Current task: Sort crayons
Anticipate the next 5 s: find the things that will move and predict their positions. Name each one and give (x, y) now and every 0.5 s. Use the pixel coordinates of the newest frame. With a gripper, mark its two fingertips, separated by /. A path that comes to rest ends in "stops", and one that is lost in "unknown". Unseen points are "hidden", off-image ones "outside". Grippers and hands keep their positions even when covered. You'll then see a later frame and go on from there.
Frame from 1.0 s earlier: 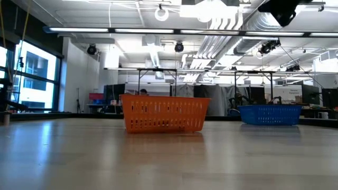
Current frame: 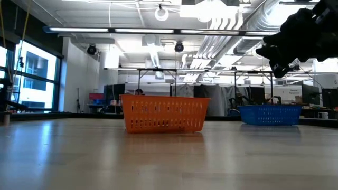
robot's left gripper: outside outside outside outside outside (98, 27)/(94, 23) (95, 45)/(92, 41) (74, 10)/(67, 4) (60, 11)/(52, 5) (57, 21)/(49, 16) (53, 20)/(44, 14)
robot's right gripper: (263, 41)/(257, 51) (261, 53)/(256, 61) (262, 54)/(256, 62) stops

